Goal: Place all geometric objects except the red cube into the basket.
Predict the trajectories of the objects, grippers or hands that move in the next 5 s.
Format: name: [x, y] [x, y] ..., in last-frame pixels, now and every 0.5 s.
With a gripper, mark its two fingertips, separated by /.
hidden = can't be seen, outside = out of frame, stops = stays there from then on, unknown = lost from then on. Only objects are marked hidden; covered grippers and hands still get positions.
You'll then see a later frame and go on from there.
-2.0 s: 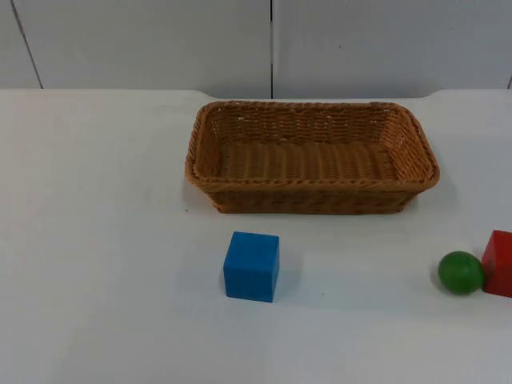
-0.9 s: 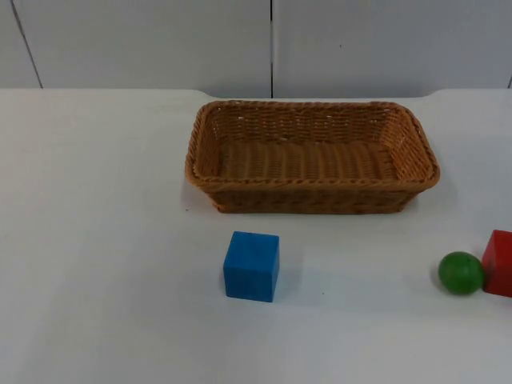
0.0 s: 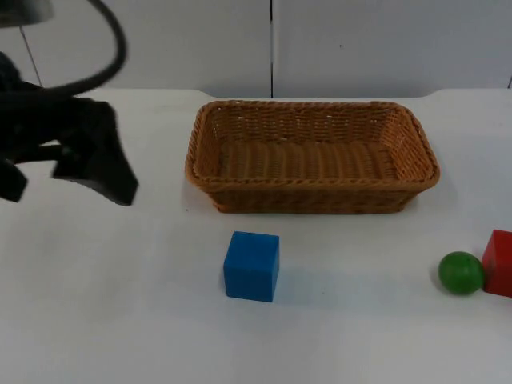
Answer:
blue cube: [252, 266] [252, 266] [252, 266] [243, 232] [234, 197] [241, 179] [252, 164] [262, 149] stops
robot's left gripper: [19, 199]/[108, 200] [186, 210]/[265, 224] [210, 257]/[282, 268] [229, 275]/[269, 281] [227, 201]/[266, 218] [229, 126]/[265, 139] [255, 132]/[286, 142] [242, 147]/[288, 161] [228, 60]/[296, 69] [177, 146]/[249, 161] [113, 159]/[191, 175]

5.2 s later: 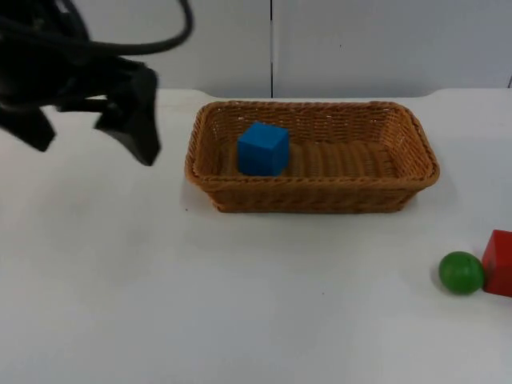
green ball: [461, 273] [461, 273] [461, 273] [461, 273] [461, 273] [461, 273] [461, 273] [461, 273] [451, 160] [478, 110] [466, 97]
robot's left gripper: [56, 149]/[139, 159] outside/[7, 200] outside outside stops
robot's right gripper: outside outside outside outside outside [479, 254]/[486, 193] [469, 296]/[462, 235] [465, 297]/[460, 265] [452, 196]/[454, 160] [473, 138]/[501, 116] [443, 111]/[475, 99]

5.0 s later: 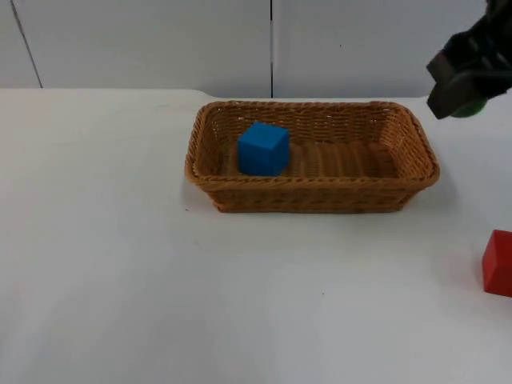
green ball: [466, 97] [423, 120] [381, 143] [325, 144] [292, 136] [286, 136] stops
robot's right gripper: [443, 111]/[475, 99] [376, 112]/[402, 104] [353, 143]/[378, 136] [340, 134]/[378, 124] outside outside outside outside outside outside outside

